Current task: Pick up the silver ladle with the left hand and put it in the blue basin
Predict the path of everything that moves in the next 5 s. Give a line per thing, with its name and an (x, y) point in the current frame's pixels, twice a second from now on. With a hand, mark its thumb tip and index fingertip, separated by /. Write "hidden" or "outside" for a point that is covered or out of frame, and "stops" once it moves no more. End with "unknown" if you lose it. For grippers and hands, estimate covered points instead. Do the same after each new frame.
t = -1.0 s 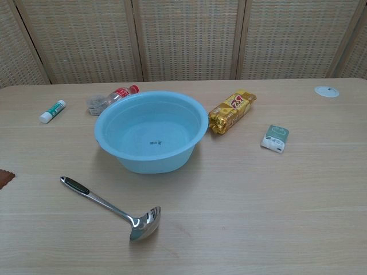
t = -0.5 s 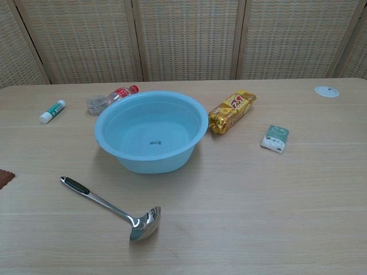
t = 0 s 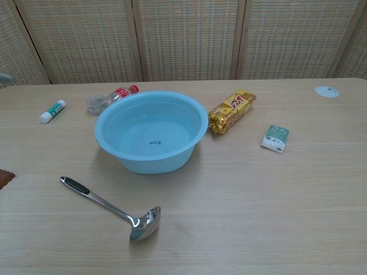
silver ladle with black handle: (119, 212) (119, 212) (119, 212) (119, 212) (119, 212) (119, 212) (118, 213) (114, 210) (110, 180) (125, 128) (138, 102)
left robot hand: (0, 123)/(13, 80) (2, 187)/(45, 150) (46, 179)/(69, 165) (65, 190)/(84, 177) (76, 194)/(92, 183) (80, 195)/(95, 186) (83, 197)/(90, 191) (74, 185)/(81, 179) (64, 153)/(71, 145) (77, 103)/(83, 97) (93, 78)/(100, 74)

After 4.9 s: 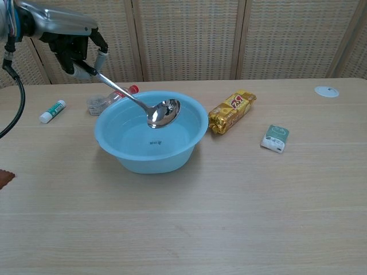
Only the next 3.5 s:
silver ladle with black handle: (136, 101) (144, 107) (140, 120) (139, 123) (140, 123) (143, 119) (143, 110) (144, 100)
left robot hand: (90, 77)/(97, 72) (107, 84)/(112, 80) (112, 94)/(118, 89) (114, 96)/(119, 92) (115, 97)/(120, 93) (111, 93)/(116, 88) (105, 84)/(110, 80) (101, 72)/(107, 68)

